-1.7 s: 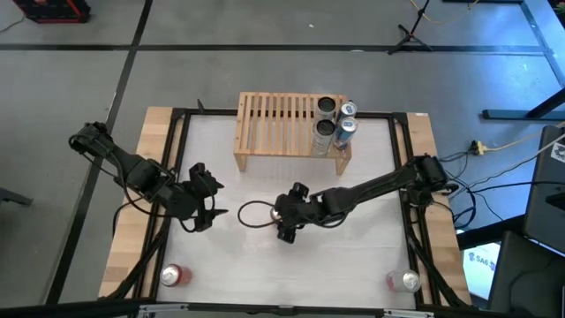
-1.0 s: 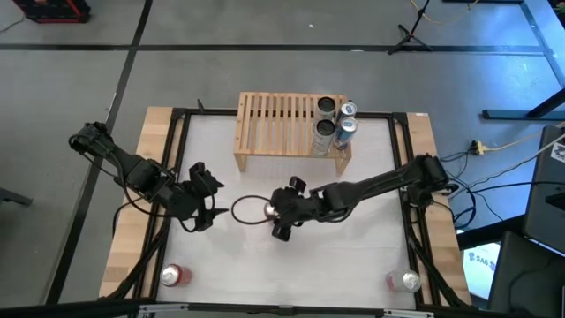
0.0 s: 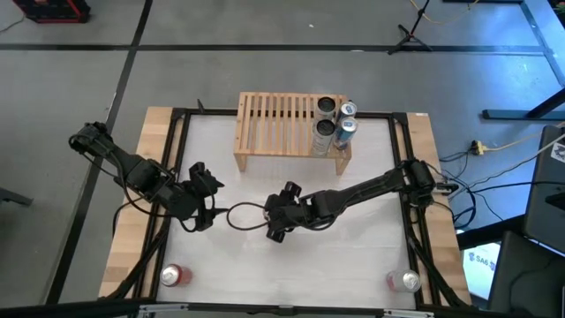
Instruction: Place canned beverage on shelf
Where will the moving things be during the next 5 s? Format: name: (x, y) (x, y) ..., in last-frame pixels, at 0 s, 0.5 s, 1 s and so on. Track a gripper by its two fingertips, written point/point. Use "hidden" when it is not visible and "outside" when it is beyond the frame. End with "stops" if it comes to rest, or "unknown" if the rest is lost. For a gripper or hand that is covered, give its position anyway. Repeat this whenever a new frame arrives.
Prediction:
red soda can: hidden hidden hidden (271, 192) (276, 146) (289, 126) (294, 122) stops
robot's left gripper: (225, 187)/(229, 209) (226, 186)/(230, 208) (226, 186)/(231, 208) (226, 186)/(231, 208) (226, 186)/(231, 208) (227, 186)/(231, 208) (227, 186)/(231, 208) (227, 186)/(231, 208) (227, 186)/(231, 209) (228, 184)/(233, 207) (223, 198)/(224, 221)
robot's right gripper: (266, 216)/(272, 200) (269, 219)/(276, 200) (269, 218)/(275, 203) (264, 198)/(272, 182) (275, 146)/(286, 132) (287, 117)/(299, 105) (286, 124)/(296, 111) (288, 122)/(300, 107) (284, 117)/(300, 99) (276, 125)/(290, 105) (271, 197)/(276, 169)

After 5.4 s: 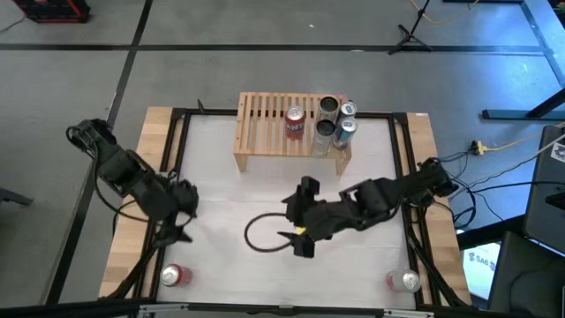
red soda can: (176, 276) (176, 276) (176, 276) (176, 276) hidden (188, 275) (206, 256) (225, 238) (226, 227) (219, 223) (220, 224)
robot's left gripper: (196, 220)/(193, 242) (178, 267)/(177, 289) (155, 264)/(170, 281) (158, 268)/(176, 279) (164, 273)/(181, 285) (178, 268)/(184, 284) (228, 219)/(225, 236) (236, 217)/(227, 232) (242, 219)/(231, 237) (246, 219)/(239, 240) (209, 218)/(211, 240)
robot's right gripper: (278, 228)/(283, 200) (298, 255)/(299, 226) (323, 285)/(319, 253) (327, 286)/(323, 254) (325, 281)/(322, 250) (326, 276)/(325, 245) (320, 260)/(332, 235) (317, 254)/(334, 236) (316, 252)/(330, 231) (317, 252)/(328, 229) (286, 233)/(293, 208)

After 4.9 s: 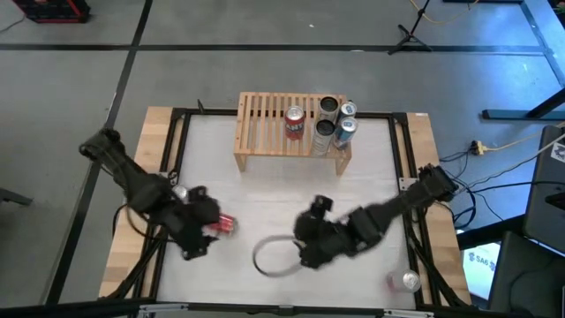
red soda can: (220, 223) (219, 225) (218, 226) (217, 226) (216, 224) (217, 225) (224, 233) (231, 242) (235, 246) stops
robot's left gripper: (217, 216)/(218, 239) (197, 228)/(200, 247) (203, 222)/(208, 240) (208, 227)/(210, 246) (203, 221)/(206, 241) (198, 224)/(203, 243) (203, 232)/(206, 251) (213, 237)/(216, 256) (220, 236)/(223, 255) (230, 239)/(233, 258) (231, 238)/(233, 258)
robot's right gripper: (295, 239)/(302, 214) (257, 226)/(264, 202) (242, 230)/(249, 208) (229, 233)/(236, 212) (221, 235)/(227, 215) (227, 234)/(233, 220) (246, 237)/(250, 221) (253, 254)/(254, 234) (248, 256)/(250, 235) (237, 252)/(240, 231) (243, 253)/(244, 237)

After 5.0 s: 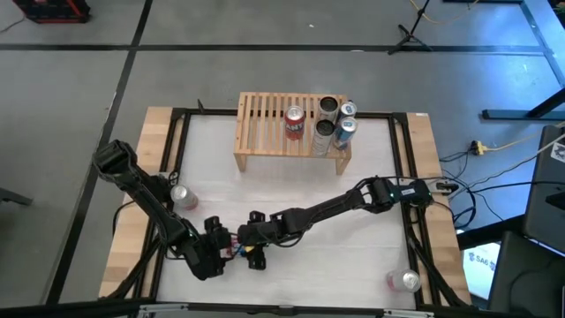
red soda can: (237, 245) (241, 246) (242, 242) (241, 240) (248, 232) (255, 224) (267, 232) (271, 229) (270, 225) (270, 216) (275, 184)
robot's left gripper: (231, 238)/(233, 258) (223, 235)/(224, 255) (223, 235)/(223, 255) (220, 247)/(218, 267) (222, 246)/(221, 265) (232, 240)/(234, 259) (248, 241)/(248, 258) (261, 220)/(263, 232) (264, 220)/(265, 232) (265, 216)/(266, 227) (262, 178)/(267, 191)
robot's right gripper: (243, 253)/(244, 237) (244, 256)/(247, 237) (246, 253)/(249, 237) (243, 248)/(246, 231) (247, 229)/(250, 211) (257, 235)/(259, 215) (270, 238)/(273, 219) (268, 242)/(272, 223) (264, 234)/(269, 215) (269, 236)/(276, 209) (320, 231)/(326, 201)

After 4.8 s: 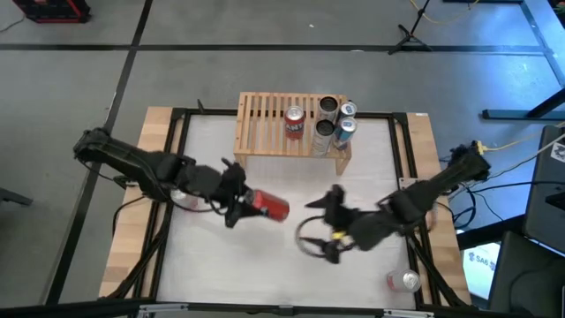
red soda can: (269, 205) (284, 152) (292, 143) (293, 141) (293, 140) (292, 140) hidden hidden hidden hidden (294, 135)
robot's left gripper: (259, 197)/(262, 211) (274, 148)/(285, 159) (284, 137)/(297, 146) (280, 132)/(294, 141) (281, 134)/(295, 144) (283, 138)/(297, 147) (279, 134)/(292, 144) (280, 133)/(294, 142) stops
robot's right gripper: (299, 238)/(304, 208) (333, 218)/(340, 189) (339, 204)/(349, 177) (340, 200)/(350, 173) (340, 198)/(350, 172) stops

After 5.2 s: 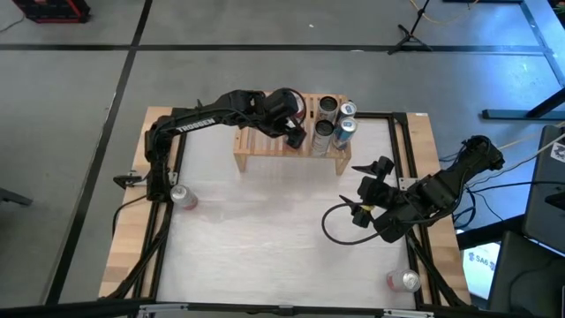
silver soda can: (185, 197) (185, 197) (185, 197) (185, 197) (185, 197) (185, 197) (185, 197) (185, 197) (201, 194) (242, 204) hidden
robot's left gripper: (283, 128)/(301, 138) (287, 120)/(304, 131) (248, 144)/(262, 163) (204, 169)/(215, 187) (189, 181)/(202, 198) (181, 180)/(190, 200) (172, 186)/(178, 205) (177, 186)/(179, 201) (198, 181)/(198, 196) (232, 190)/(227, 205) (245, 203)/(236, 217)
robot's right gripper: (340, 194)/(352, 168) (340, 196)/(352, 170) (339, 200)/(350, 174) (335, 203)/(346, 177) (334, 206)/(346, 181) (334, 207)/(346, 182) (331, 207)/(343, 183) (331, 207)/(343, 183) (332, 208)/(343, 183) (333, 213)/(343, 187) (334, 215)/(343, 188)

